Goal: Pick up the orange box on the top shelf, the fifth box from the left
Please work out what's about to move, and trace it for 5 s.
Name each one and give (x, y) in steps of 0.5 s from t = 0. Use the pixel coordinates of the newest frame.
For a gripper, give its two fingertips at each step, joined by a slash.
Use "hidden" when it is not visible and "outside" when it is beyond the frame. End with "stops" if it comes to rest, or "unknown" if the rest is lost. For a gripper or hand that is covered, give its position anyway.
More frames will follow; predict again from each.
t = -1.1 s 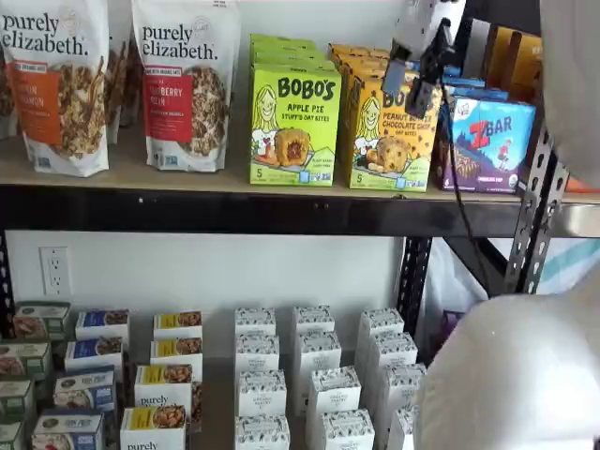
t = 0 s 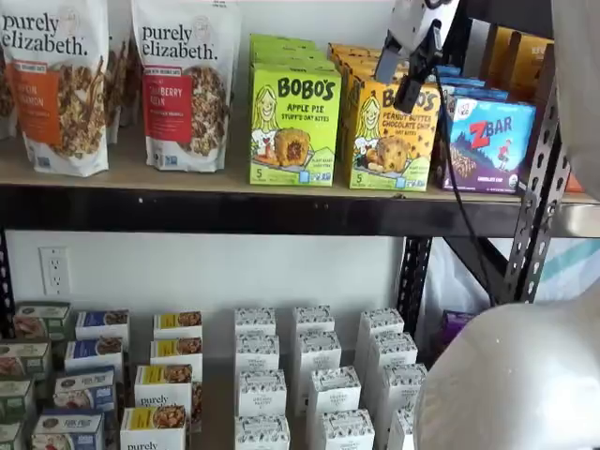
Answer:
robot gripper: (382, 81)/(403, 111) (386, 75)/(405, 106) (390, 70)/(408, 102) (392, 72)/(410, 105) (394, 81)/(411, 112) (396, 89)/(412, 119) (397, 92)/(412, 122) (397, 95)/(411, 121) (398, 99)/(408, 120) (399, 107)/(407, 122) (399, 107)/(406, 121)

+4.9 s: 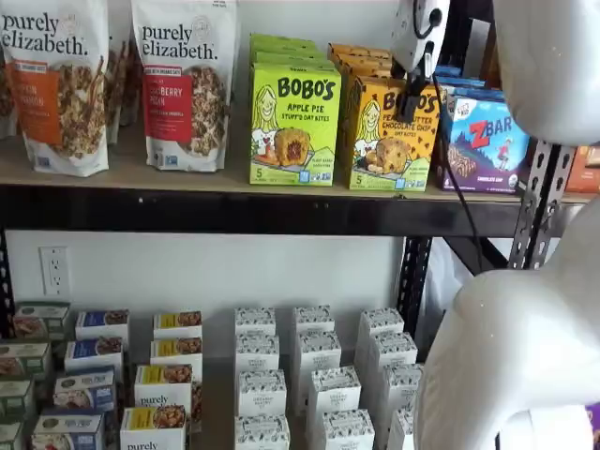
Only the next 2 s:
orange Bobo's peanut butter chocolate chip box: (393, 133) (394, 133) (398, 129) (406, 128) (414, 134)
robot gripper: (399, 107)/(406, 122) (400, 106)/(407, 120) (403, 101)/(409, 115) (411, 99)/(418, 114) (419, 104)/(427, 119)

